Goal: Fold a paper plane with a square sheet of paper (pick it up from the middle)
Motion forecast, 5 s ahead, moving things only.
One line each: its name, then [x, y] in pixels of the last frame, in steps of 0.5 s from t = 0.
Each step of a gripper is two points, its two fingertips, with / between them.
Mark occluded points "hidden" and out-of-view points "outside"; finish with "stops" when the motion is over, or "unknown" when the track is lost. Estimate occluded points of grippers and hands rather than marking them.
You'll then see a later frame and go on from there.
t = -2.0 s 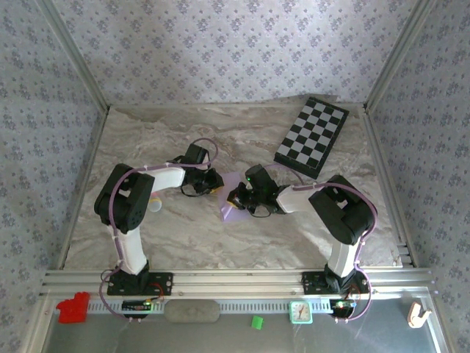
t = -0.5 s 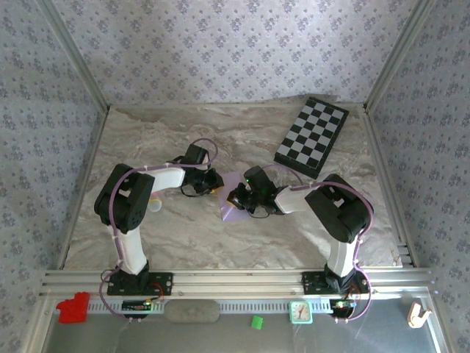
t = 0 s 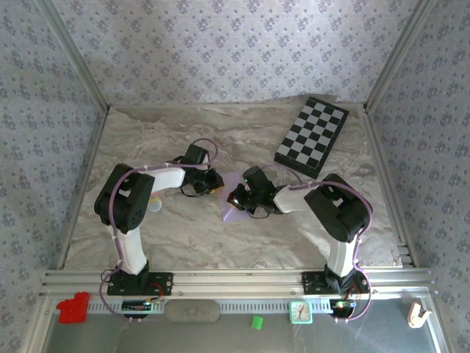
robot's left gripper: [220, 188]/[222, 186] [220, 188]/[223, 186] [220, 188]/[223, 186] [220, 188]/[223, 186] [216, 184]/[220, 181] [204, 189]/[209, 185] [218, 197]/[219, 196] [223, 197]/[224, 197] stops
robot's right gripper: [229, 201]/[229, 201] [228, 201]/[228, 201] [228, 201]/[228, 201] [228, 201]/[228, 201] [227, 200]/[228, 201] [221, 195]/[228, 201] [227, 200]/[229, 202] [228, 202]/[229, 202] [228, 201]/[229, 202] [232, 197]/[233, 197] [233, 199]/[234, 199]

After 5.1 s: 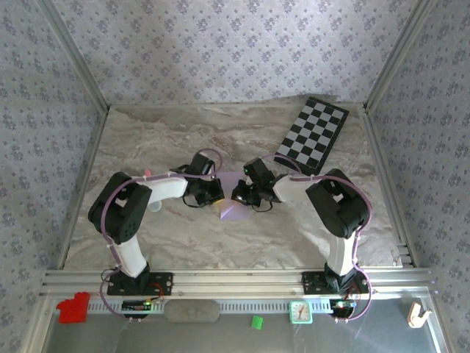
robot's left gripper: [222, 199]/[222, 199] [225, 198]/[227, 197] [227, 210]/[230, 208] [227, 211]/[230, 210] [225, 210]/[228, 209] [224, 211]/[225, 210] [225, 210]/[225, 210] [225, 209]/[226, 209] [227, 212]/[228, 212] [226, 213]/[227, 213] [221, 216]/[221, 216]

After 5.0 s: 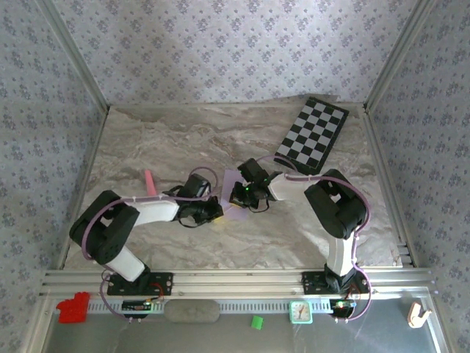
robot's left gripper: [221, 216]/[221, 215] [216, 214]/[217, 214] [222, 212]/[222, 212] [223, 213]/[223, 212] [223, 212]/[223, 212] [222, 213]/[223, 213] [223, 213]/[223, 213] [224, 200]/[228, 198] [224, 202]/[227, 201] stops
robot's right gripper: [233, 203]/[234, 203] [233, 203]/[234, 203] [233, 202]/[233, 203] [231, 206]/[232, 206] [229, 207]/[230, 207] [234, 203]/[235, 203] [251, 190]/[252, 190] [253, 186]/[259, 188] [243, 194]/[251, 199] [235, 196]/[243, 201] [233, 194]/[237, 198]

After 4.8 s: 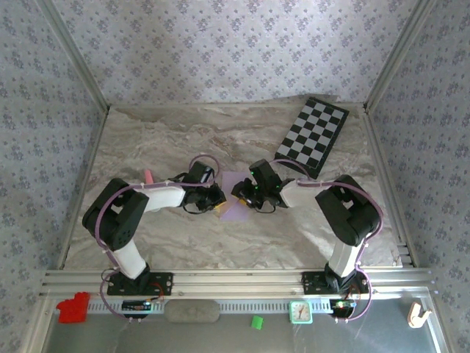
purple paper sheet: [236, 196] [235, 195] [230, 186] [223, 170] [222, 168] [217, 168] [192, 176] [201, 183] [209, 190] stops
robot's left gripper: [222, 203]/[224, 201] [222, 203]/[224, 201] [202, 190]/[215, 177] [215, 187]/[225, 173] [216, 180]/[220, 174] [214, 176]/[214, 176] [192, 180]/[192, 180] [193, 189]/[193, 189] [212, 196]/[218, 197] [197, 184]/[215, 180] [163, 187]/[185, 173]
robot's right gripper: [233, 194]/[239, 199] [233, 198]/[234, 199] [235, 179]/[235, 179] [227, 169]/[227, 169] [226, 168]/[226, 168] [236, 166]/[240, 172] [268, 169]/[284, 174] [285, 170]/[301, 177] [290, 174]/[306, 181] [263, 188]/[279, 192] [212, 199]/[221, 200]

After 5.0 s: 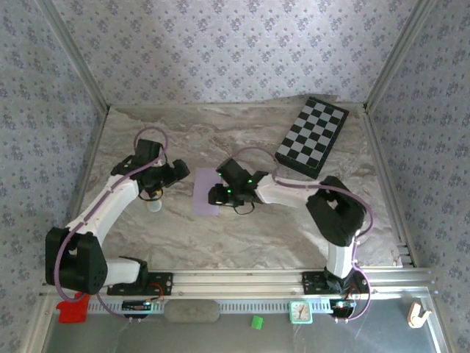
purple paper sheet: [207, 191] [209, 192] [215, 193] [222, 194] stops
robot's left gripper: [164, 187]/[185, 173] [161, 185]/[180, 170] [171, 190]/[188, 174] [184, 195]/[199, 179] [197, 202]/[208, 189] [210, 208]/[216, 202] [212, 208]/[217, 203] [214, 205]/[219, 200] [211, 205]/[218, 200] [215, 201]/[221, 195] [216, 198]/[220, 194]
robot's right gripper: [213, 199]/[222, 201] [208, 199]/[217, 200] [222, 202]/[232, 199] [225, 190]/[235, 190] [228, 193]/[237, 195] stops

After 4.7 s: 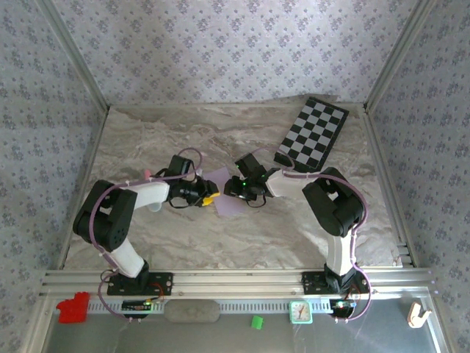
purple paper sheet: [224, 192] [224, 192] [225, 192] [225, 193] [223, 192] [223, 192] [223, 193] [222, 193] [222, 196] [217, 199] [218, 199]
robot's left gripper: [214, 199]/[219, 194] [216, 199]/[219, 195] [216, 197]/[216, 197] [216, 195]/[216, 194] [217, 192]/[217, 192] [216, 194]/[216, 194] [216, 194]/[216, 194] [216, 194]/[216, 194] [200, 194]/[205, 187] [210, 188]/[215, 184] [214, 191]/[216, 190]
robot's right gripper: [228, 193]/[235, 195] [227, 192]/[235, 195] [226, 190]/[243, 193] [229, 199]/[247, 185] [224, 217]/[234, 198] [224, 213]/[231, 197] [224, 209]/[228, 201] [224, 208]/[225, 204] [222, 211]/[222, 211] [217, 219]/[217, 219] [217, 221]/[217, 221]

